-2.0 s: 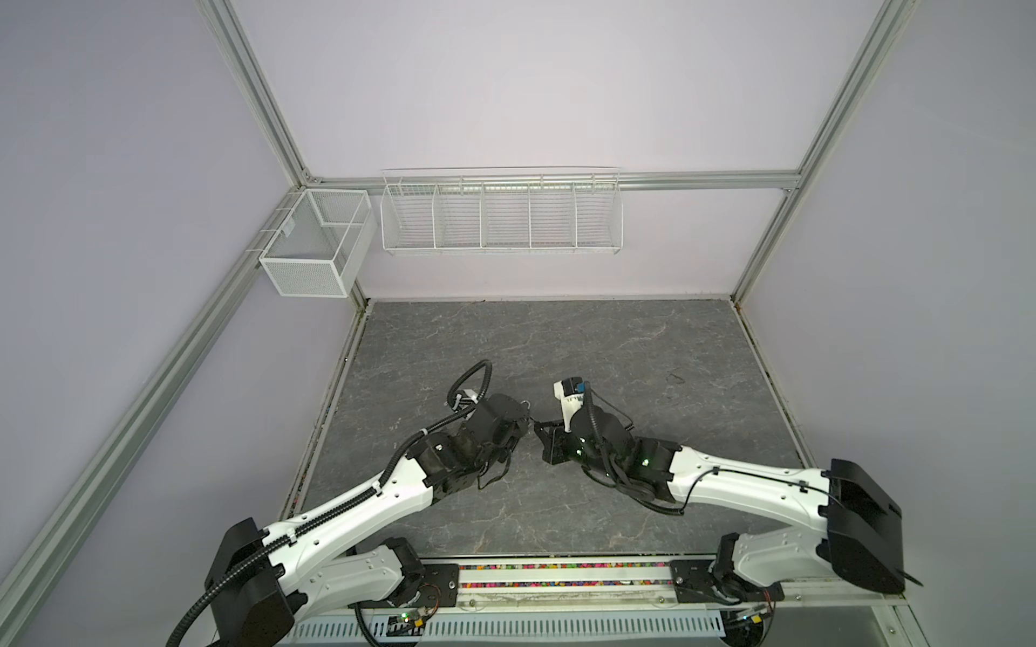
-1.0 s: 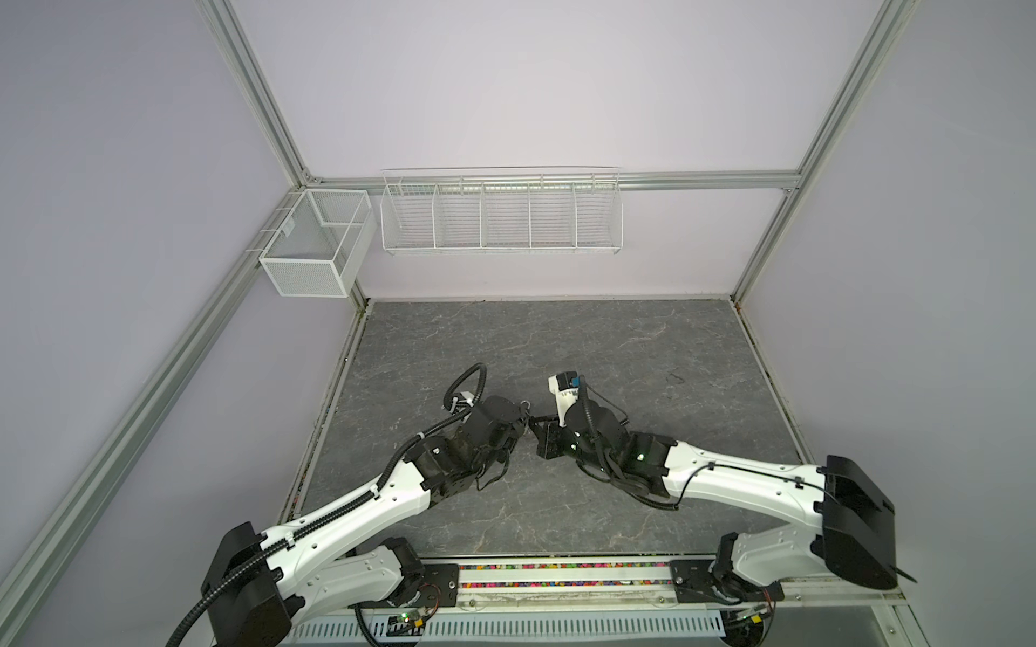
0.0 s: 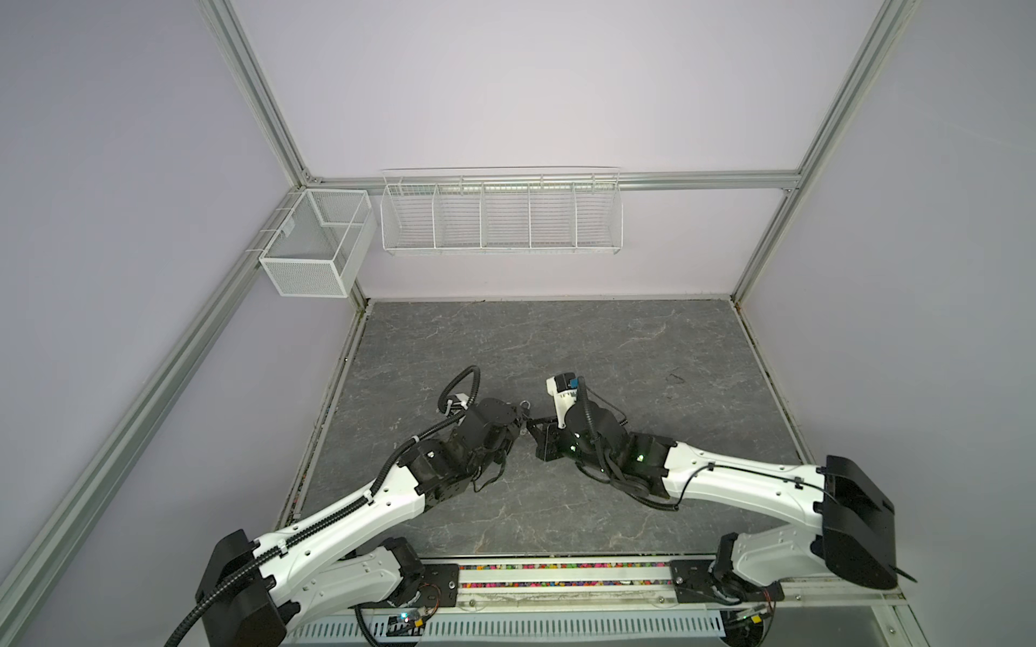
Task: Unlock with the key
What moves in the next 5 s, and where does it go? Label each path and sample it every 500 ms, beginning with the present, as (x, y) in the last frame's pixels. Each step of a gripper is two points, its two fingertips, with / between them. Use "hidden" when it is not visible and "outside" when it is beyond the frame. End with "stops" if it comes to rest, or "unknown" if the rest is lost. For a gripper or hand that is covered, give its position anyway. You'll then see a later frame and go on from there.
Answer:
small blue padlock: (520, 417) (520, 417) (520, 416) (519, 415) (516, 412) (517, 409) (520, 409) (518, 406) (515, 403) (505, 406) (500, 408)

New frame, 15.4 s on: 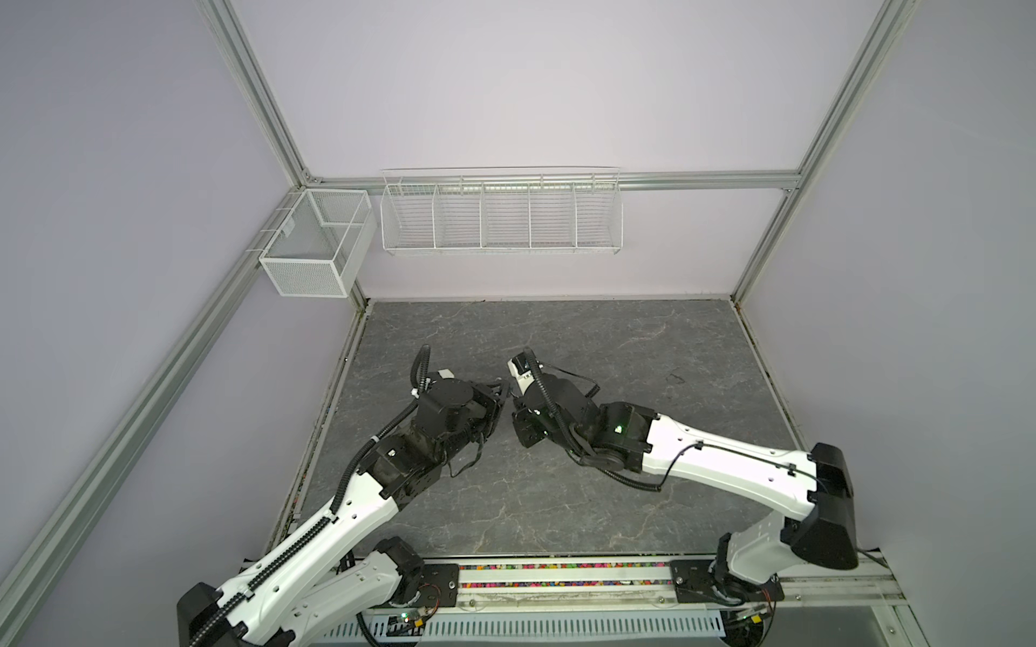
small blue padlock: (502, 391) (492, 390) (486, 393) (481, 396) (487, 405) (494, 402) (494, 394) (493, 387) (493, 378) stops
robot's left gripper: (502, 393)/(505, 384) (490, 392)/(493, 383) (483, 395)/(485, 385) (477, 397)/(477, 387) (483, 406)/(483, 396) (488, 408)/(488, 398) (492, 398)/(491, 388) (491, 386)/(490, 376) (493, 381)/(493, 372) stops
robot's right gripper: (516, 401)/(518, 400) (505, 399)/(507, 398) (492, 401)/(494, 400) (484, 402)/(485, 401) (493, 412)/(495, 411) (504, 411)/(506, 410) (508, 401)/(509, 400) (499, 390)/(501, 389) (498, 385)/(500, 384) stops

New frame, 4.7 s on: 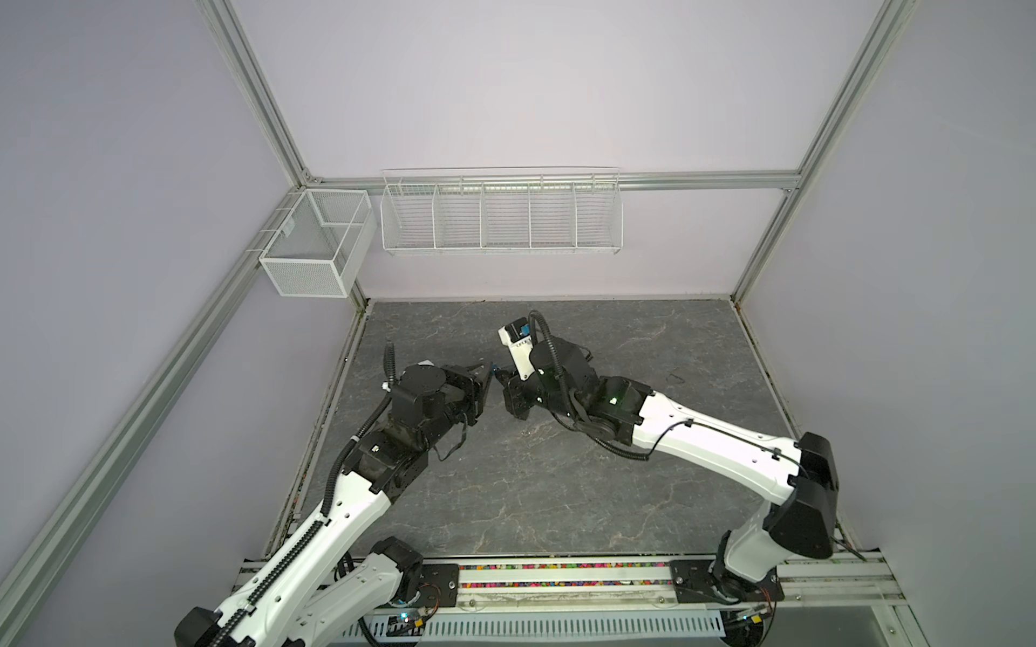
small blue padlock: (492, 370) (500, 378) (487, 367) (524, 411) (533, 411) stops
small silver key: hidden hidden (497, 378) (531, 419) hidden hidden hidden hidden hidden (546, 411) (543, 411)
robot's left gripper: (491, 373)/(491, 364) (497, 379)/(497, 371) (486, 369)/(492, 364) (521, 417)/(529, 420) (530, 407)/(538, 412) stops
robot's right gripper: (494, 375)/(496, 374) (502, 383)/(503, 383) (527, 386)/(558, 374) (531, 395)/(575, 375) (526, 389)/(571, 372) (541, 384)/(584, 365) (543, 384)/(585, 362) (540, 390)/(580, 365) (543, 390)/(583, 366) (554, 393)/(595, 368) (545, 405)/(585, 378)

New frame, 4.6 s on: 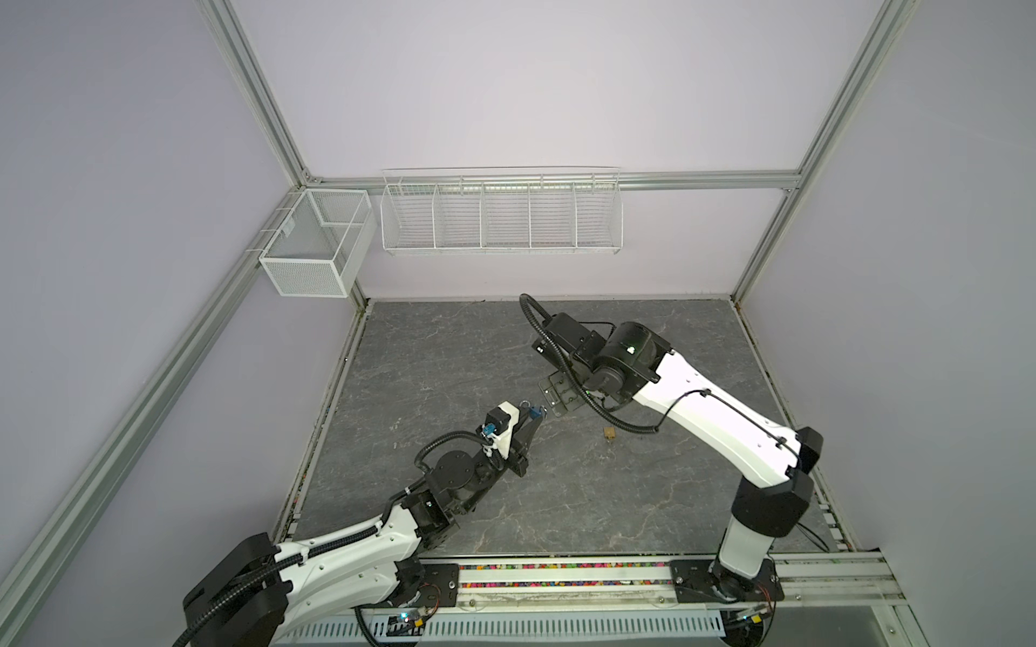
small blue padlock: (536, 411) (533, 410) (529, 409) hidden hidden hidden (473, 466) stops
small silver key: (546, 411) (542, 411) (539, 411) hidden hidden hidden (476, 476) stops
robot's left gripper: (531, 411)/(539, 417) (531, 408)/(539, 414) (530, 408)/(539, 414) (509, 402)/(518, 404) (472, 454)/(481, 451) (465, 467)/(480, 462) (447, 441)/(471, 428) (439, 433)/(462, 419) (439, 434)/(461, 419) (445, 428)/(464, 411) (468, 414)/(481, 396)
robot's right gripper: (555, 392)/(596, 367) (546, 406)/(585, 379) (545, 397)/(585, 372) (564, 391)/(605, 375) (549, 409)/(588, 400) (537, 420)/(576, 413) (522, 438)/(542, 432) (520, 436)/(530, 431) (522, 435)/(528, 433) (532, 436)/(533, 435) (531, 406)/(532, 404)

